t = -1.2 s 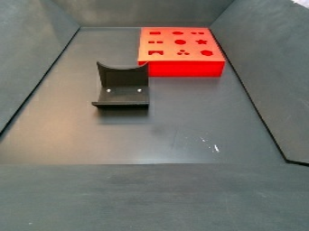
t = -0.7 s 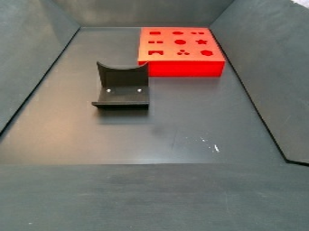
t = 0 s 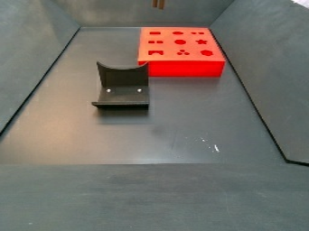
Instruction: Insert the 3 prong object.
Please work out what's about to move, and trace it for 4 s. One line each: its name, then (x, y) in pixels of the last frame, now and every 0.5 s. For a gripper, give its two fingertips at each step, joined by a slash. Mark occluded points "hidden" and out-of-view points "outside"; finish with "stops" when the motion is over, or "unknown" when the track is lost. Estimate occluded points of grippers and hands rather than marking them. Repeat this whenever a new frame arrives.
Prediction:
brown three-prong peg: (159, 1) (169, 6) (183, 17) (186, 17) (183, 22) (183, 26) (183, 31) (183, 37) (184, 46)
robot gripper: outside outside (178, 8)/(189, 6) (182, 11)/(192, 8) (178, 14)/(189, 13) (178, 20)/(188, 18) (178, 26)/(188, 24) (178, 33)/(188, 31) (179, 44)/(189, 41)

